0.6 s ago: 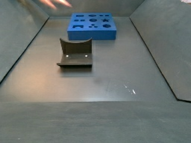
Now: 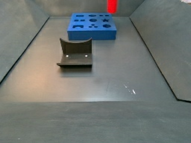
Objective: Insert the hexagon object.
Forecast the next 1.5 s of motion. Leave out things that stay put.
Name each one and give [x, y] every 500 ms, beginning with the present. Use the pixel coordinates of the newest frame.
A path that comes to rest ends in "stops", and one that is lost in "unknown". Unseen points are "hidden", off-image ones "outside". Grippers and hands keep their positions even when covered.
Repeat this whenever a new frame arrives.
red hexagonal peg: [112, 6] [111, 11] [110, 13] [106, 13]

